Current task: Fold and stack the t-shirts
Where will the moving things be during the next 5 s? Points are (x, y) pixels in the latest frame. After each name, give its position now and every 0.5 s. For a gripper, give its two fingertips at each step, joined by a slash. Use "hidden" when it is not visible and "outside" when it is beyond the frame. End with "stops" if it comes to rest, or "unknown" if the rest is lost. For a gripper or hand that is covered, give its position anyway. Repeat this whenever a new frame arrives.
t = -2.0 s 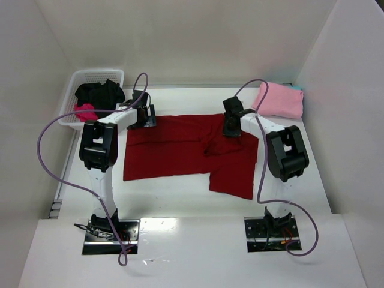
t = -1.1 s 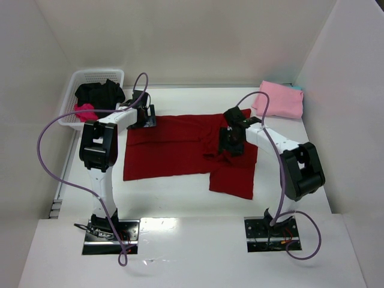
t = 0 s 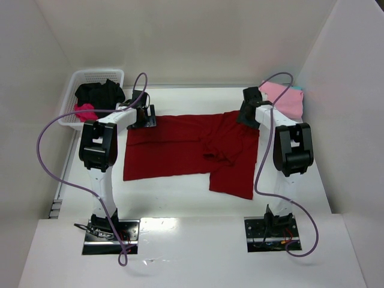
robot's left gripper: (135, 128)/(152, 126) (135, 128)/(152, 126) (136, 128)/(153, 126) (136, 128)/(153, 126) (137, 128)/(155, 126) (134, 126)/(151, 123) (137, 126)/(153, 122) (139, 119)/(155, 115) (138, 119)/(154, 115) (136, 118)/(154, 115) (144, 127)/(161, 125)
robot's right gripper: (241, 123)/(251, 127) (240, 129)/(245, 131) (247, 130)/(247, 130) (250, 131)/(258, 134) (245, 105)/(257, 110) (244, 117)/(245, 118) (243, 117)/(244, 118) (244, 118)/(245, 118) (247, 123)/(248, 123) (247, 124)/(253, 126) (245, 117)/(252, 119)

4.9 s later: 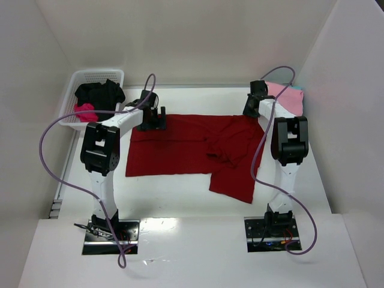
robot's left gripper: (146, 130)/(163, 129) (148, 136)/(166, 136) (145, 137)/(163, 137) (147, 136)/(164, 136) (144, 123)/(162, 121) (143, 127)/(160, 125) (144, 127)/(161, 125) (144, 128)/(161, 126) (144, 128)/(161, 126) (144, 129)/(161, 127) (139, 134)/(157, 132)
robot's right gripper: (246, 115)/(249, 116) (248, 117)/(250, 118) (256, 117)/(257, 118) (252, 110)/(259, 113) (256, 118)/(259, 119) (252, 130)/(259, 133) (255, 135)/(257, 136) (257, 135)/(257, 135) (262, 134)/(263, 135) (257, 132)/(266, 136) (255, 122)/(268, 127)

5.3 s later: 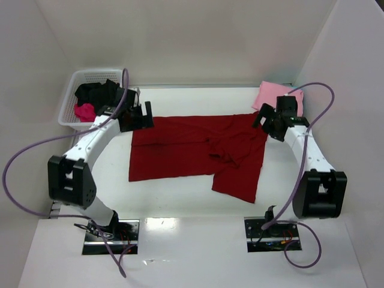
robot's left gripper: (134, 129)/(153, 126) (133, 150)/(152, 145) (128, 161)/(147, 154) (128, 161)/(147, 154) (129, 159)/(148, 153) (132, 155)/(151, 150) (132, 153)/(150, 149) (131, 153)/(149, 148) (130, 153)/(149, 148) stops
robot's right gripper: (253, 127)/(270, 136) (245, 148)/(265, 157) (242, 155)/(262, 164) (235, 168)/(253, 180) (237, 175)/(255, 186) (239, 173)/(254, 187) (242, 174)/(257, 183) (243, 176)/(255, 182) (246, 179)/(249, 180) (245, 182)/(245, 182) (238, 182)/(238, 182)

